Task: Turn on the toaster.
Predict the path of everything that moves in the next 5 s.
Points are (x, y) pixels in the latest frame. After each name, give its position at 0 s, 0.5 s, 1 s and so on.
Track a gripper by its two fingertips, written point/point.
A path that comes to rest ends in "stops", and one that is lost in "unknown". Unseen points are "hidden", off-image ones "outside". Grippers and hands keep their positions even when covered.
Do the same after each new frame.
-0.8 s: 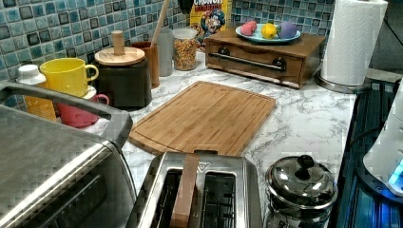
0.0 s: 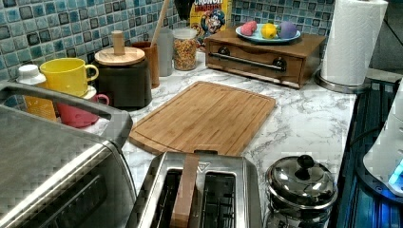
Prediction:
wooden toast slice: (186, 193) (186, 193) (186, 193) (186, 193) (186, 193) (186, 193) (186, 193) (186, 193) (186, 193) (177, 206) (175, 208)
black robot gripper: (183, 20)/(184, 18) (186, 39)/(188, 37) (189, 59)/(191, 57) (192, 79)/(194, 76) (202, 103)/(204, 101) (214, 129)/(216, 127) (226, 156)/(228, 152) (214, 148)/(216, 144) (208, 157)/(210, 154) (198, 175)/(200, 172) (200, 175)/(201, 172)

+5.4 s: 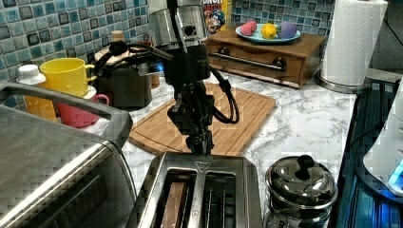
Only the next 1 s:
wooden toast slice: (174, 207) (169, 202) (163, 197)
black robot gripper: (203, 171)/(205, 168) (228, 181)/(230, 177) (254, 190)/(256, 187)

